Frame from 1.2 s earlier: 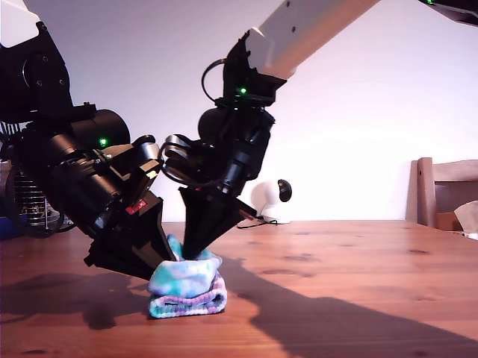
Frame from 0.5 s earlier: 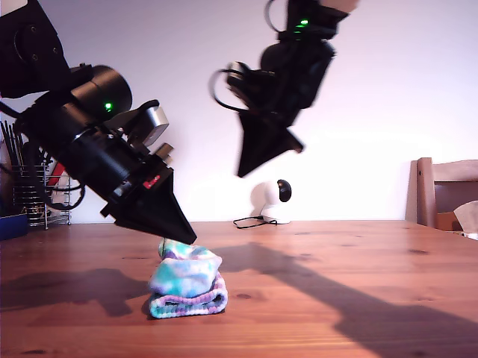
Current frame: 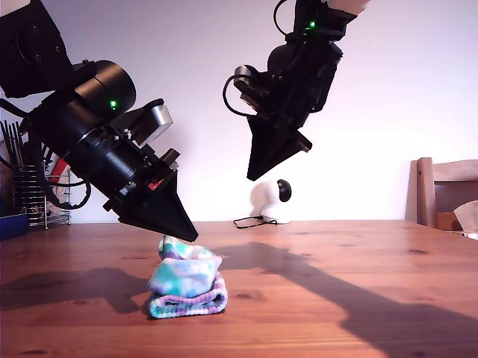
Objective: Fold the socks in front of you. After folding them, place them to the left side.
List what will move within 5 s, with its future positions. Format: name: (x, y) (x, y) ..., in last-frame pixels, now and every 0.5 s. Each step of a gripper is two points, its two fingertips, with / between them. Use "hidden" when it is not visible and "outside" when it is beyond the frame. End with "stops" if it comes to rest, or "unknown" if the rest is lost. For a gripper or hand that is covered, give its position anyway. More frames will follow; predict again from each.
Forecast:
pastel tie-dye socks: (187, 280) (148, 279) (108, 279) (68, 278) (29, 279) (4, 279) stops
robot's left gripper: (197, 239)/(197, 239) (196, 276)/(196, 276) (151, 281)/(152, 281) (57, 281)/(58, 281) (19, 281)/(19, 281) (10, 274)/(10, 274) (99, 197)/(99, 197) (153, 155)/(153, 155) (169, 135)/(170, 135) (188, 122)/(188, 122) (193, 115)/(193, 115)
robot's right gripper: (251, 181)/(251, 181) (251, 181)/(251, 181) (250, 180)/(250, 180) (256, 180)/(257, 180) (258, 177)/(258, 177) (257, 177)/(258, 177) (247, 170)/(247, 170) (234, 160)/(235, 160) (217, 164)/(217, 164) (247, 106)/(248, 107) (252, 96)/(252, 96)

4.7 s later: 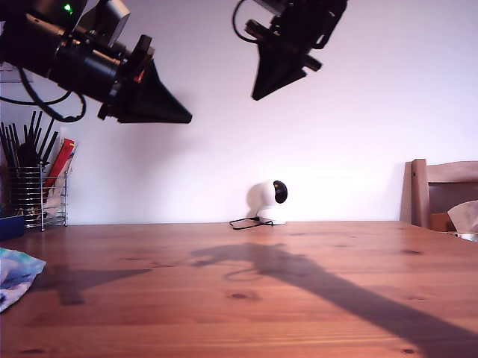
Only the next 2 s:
robot's left gripper: (193, 116)/(193, 116) (193, 114)/(193, 114) (195, 107)/(195, 107) (232, 98)/(232, 98) (214, 22)/(214, 22)
robot's right gripper: (258, 103)/(259, 103) (248, 75)/(249, 75) (250, 113)/(251, 113) (260, 48)/(261, 48) (261, 17)/(261, 17)

